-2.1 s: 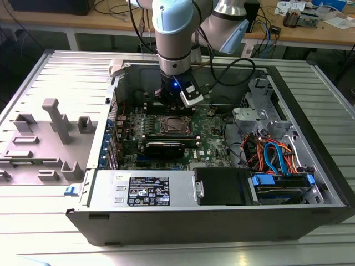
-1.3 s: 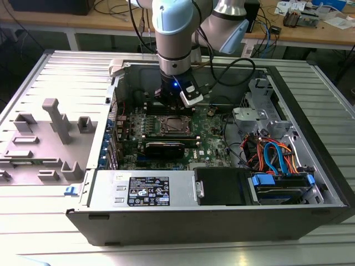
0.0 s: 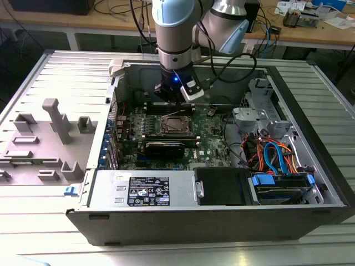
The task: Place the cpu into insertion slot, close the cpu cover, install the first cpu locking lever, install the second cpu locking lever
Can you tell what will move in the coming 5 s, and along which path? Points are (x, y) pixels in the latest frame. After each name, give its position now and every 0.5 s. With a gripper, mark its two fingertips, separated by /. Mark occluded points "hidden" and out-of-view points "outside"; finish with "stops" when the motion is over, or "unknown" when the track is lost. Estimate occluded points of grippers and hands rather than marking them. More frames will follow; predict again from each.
gripper: (179, 109)/(179, 109) (179, 108)/(179, 108) (179, 104)/(179, 104) (180, 102)/(179, 102) (179, 102)/(179, 102) (179, 102)/(179, 102) (178, 104)/(178, 104) (178, 106)/(178, 106) (178, 107)/(177, 107) (178, 108)/(177, 108) (178, 110)/(177, 110)

